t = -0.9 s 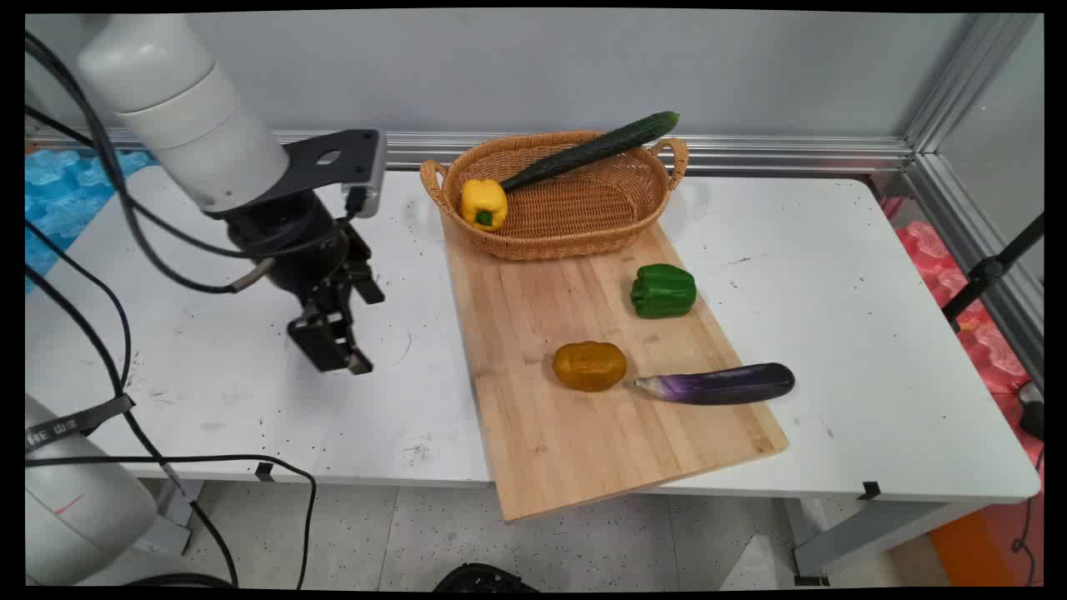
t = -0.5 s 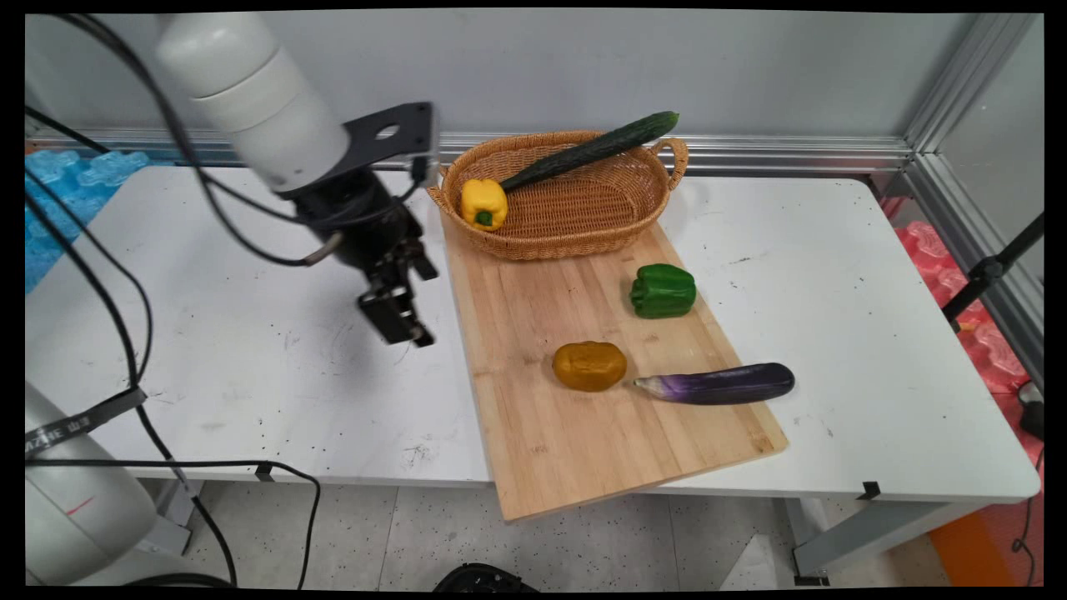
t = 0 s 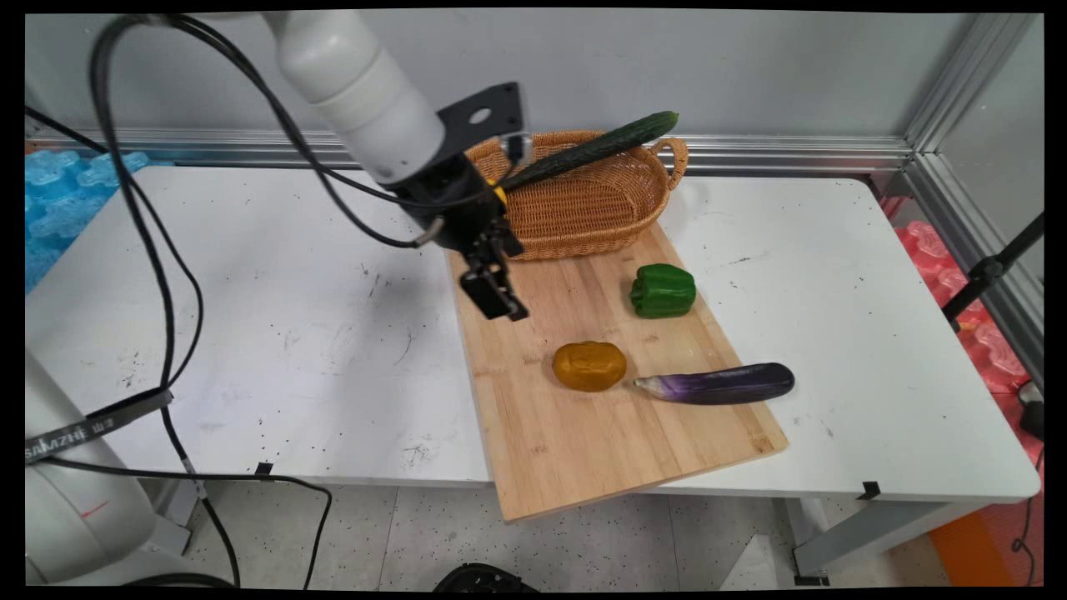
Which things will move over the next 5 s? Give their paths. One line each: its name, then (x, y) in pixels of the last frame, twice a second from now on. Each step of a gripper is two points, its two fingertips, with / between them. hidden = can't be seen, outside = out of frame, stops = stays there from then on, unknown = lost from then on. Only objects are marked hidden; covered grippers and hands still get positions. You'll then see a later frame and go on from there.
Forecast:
brown potato: (590, 365) (590, 365) (590, 365) (590, 365) (590, 365) (588, 363) (587, 328) (586, 279) (570, 232) (555, 185) (549, 148)
robot gripper: (520, 315)/(515, 250) (555, 340)/(551, 276) (580, 363)/(577, 299) (593, 379)/(593, 314) (604, 389)/(603, 328) (606, 386)/(602, 337) (607, 350)/(599, 307) (607, 300)/(596, 257) (591, 250)/(578, 210) (574, 200)/(560, 163) (565, 162)/(552, 127)

